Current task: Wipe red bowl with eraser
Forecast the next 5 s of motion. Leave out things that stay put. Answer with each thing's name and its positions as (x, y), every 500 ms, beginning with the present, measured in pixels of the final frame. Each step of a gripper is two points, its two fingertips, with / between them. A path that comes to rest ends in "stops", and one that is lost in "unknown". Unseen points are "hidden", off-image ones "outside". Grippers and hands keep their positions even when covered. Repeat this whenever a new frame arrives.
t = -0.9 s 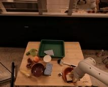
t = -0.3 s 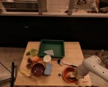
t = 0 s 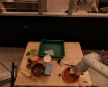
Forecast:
beige and black eraser: (73, 72) (69, 71) (69, 73) (71, 75) (73, 77) (72, 74) (72, 70) (67, 70) (65, 74) (67, 78) (73, 76)
robot's right gripper: (77, 72)/(77, 72) (74, 71)/(74, 70) (69, 72)/(69, 72) (71, 77)/(70, 77) (76, 79)/(76, 78) (78, 75)/(78, 74) (76, 70)/(75, 69) (71, 70)/(70, 69) (68, 73)/(68, 72) (71, 77)/(71, 76) (78, 75)/(77, 75)

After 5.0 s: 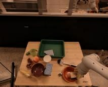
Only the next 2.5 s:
beige and black eraser: (73, 76) (72, 71) (71, 71) (71, 72) stops
robot's right gripper: (78, 75)/(77, 75) (77, 71)/(77, 70) (73, 69)/(73, 69) (74, 72)/(74, 71) (76, 73)/(75, 72) (75, 72)/(75, 71)

